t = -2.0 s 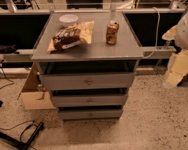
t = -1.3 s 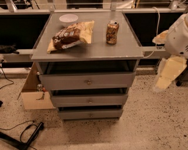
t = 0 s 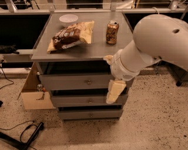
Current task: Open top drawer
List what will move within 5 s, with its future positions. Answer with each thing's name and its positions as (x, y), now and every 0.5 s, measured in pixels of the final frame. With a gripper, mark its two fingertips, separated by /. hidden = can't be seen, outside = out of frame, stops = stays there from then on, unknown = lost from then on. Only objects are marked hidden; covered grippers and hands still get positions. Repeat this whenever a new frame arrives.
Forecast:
gray wooden drawer: (87, 66) (87, 66) (87, 66) (87, 66) (87, 66) (87, 66) (87, 66) (87, 66) (88, 67) (87, 69) (88, 70)
robot gripper: (110, 102)/(104, 59) (105, 108)/(99, 65) (106, 105)/(98, 66) (109, 98)/(98, 63) (113, 99)/(104, 67) (116, 99)/(109, 72) (114, 96)/(108, 70) (111, 90)/(108, 75) (112, 86)/(110, 82) (112, 85)/(111, 83) (113, 86)/(112, 84)

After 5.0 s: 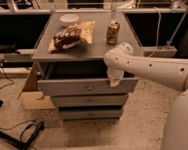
gray wooden drawer: (88, 70) (87, 71) (88, 72) (87, 73) (87, 74) (87, 75) (87, 76) (87, 76) (87, 77) stops
robot gripper: (113, 86)/(112, 84) (113, 87)/(112, 84) (114, 88)/(113, 86) (116, 90)/(115, 88) (116, 91)/(115, 88) (117, 92)/(116, 89) (118, 93)/(117, 90) (118, 93)/(117, 91) (119, 94)/(118, 92) stops

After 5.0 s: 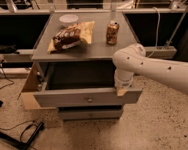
gray wooden drawer: (87, 78) (87, 79) (87, 79) (87, 81) (87, 84) (87, 89) (87, 92) (87, 94) (87, 95) (87, 96) (87, 98)
robot gripper: (120, 96)/(118, 91) (123, 103)/(117, 82) (124, 106)/(116, 78) (122, 107)/(117, 91) (120, 109)/(119, 105) (121, 114)/(120, 110) (122, 118)/(121, 114) (123, 120)/(122, 116) (124, 122)/(123, 118) (125, 124)/(124, 120) (126, 126)/(125, 122)

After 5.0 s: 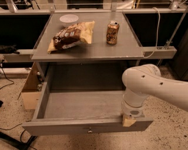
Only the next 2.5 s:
robot gripper: (126, 126)/(125, 122) (126, 128)/(125, 124) (127, 128)/(125, 124) (128, 131)/(125, 121) (131, 139)/(124, 114) (132, 145)/(124, 109)

